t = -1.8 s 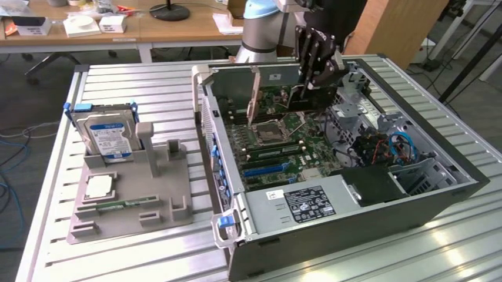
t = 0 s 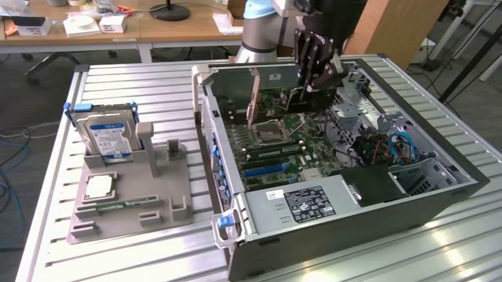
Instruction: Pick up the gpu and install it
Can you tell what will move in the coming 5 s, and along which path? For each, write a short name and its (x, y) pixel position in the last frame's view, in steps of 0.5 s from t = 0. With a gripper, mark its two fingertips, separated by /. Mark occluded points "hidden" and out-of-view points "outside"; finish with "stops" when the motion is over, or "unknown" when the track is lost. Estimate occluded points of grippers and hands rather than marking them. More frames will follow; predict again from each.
graphics card: (292, 100) (291, 101) (291, 103) (290, 106) (289, 108) (289, 110) (288, 113) (287, 116) (286, 119) (286, 122) (285, 123)
gripper: (300, 96)/(303, 102) (300, 96)/(303, 102) (299, 98)/(303, 104) (298, 102)/(301, 108) (298, 103)/(301, 109) (297, 105)/(300, 111) (296, 109)/(299, 115) (295, 112)/(298, 118) (294, 115)/(297, 121) (293, 118)/(296, 124) (292, 120)/(295, 126)

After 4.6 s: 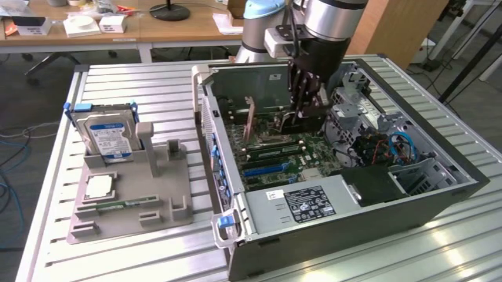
graphics card: (285, 122) (285, 123) (285, 124) (285, 126) (284, 127) (284, 128) (284, 130) (283, 131) (283, 133) stops
gripper: (293, 119)/(296, 125) (292, 120)/(295, 126) (292, 120)/(295, 126) (293, 122)/(296, 128) (293, 123)/(296, 129) (293, 124)/(296, 130) (292, 126)/(295, 132) (291, 128)/(294, 134) (291, 130)/(294, 136) stops

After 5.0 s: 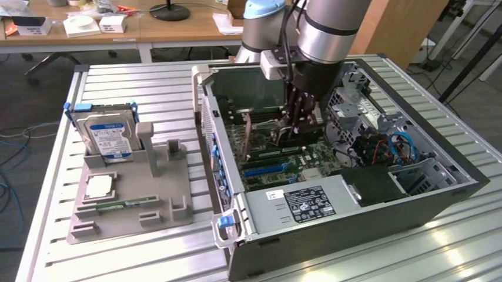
graphics card: (282, 136) (281, 136) (280, 137) (278, 139) (277, 141) (277, 142) (276, 142) stops
gripper: (289, 133)/(292, 139) (287, 133)/(290, 139) (287, 134)/(290, 140) (288, 136)/(290, 142) (287, 136)/(290, 143) (285, 139)/(287, 145) (285, 139)/(287, 145) (284, 139)/(286, 146) stops

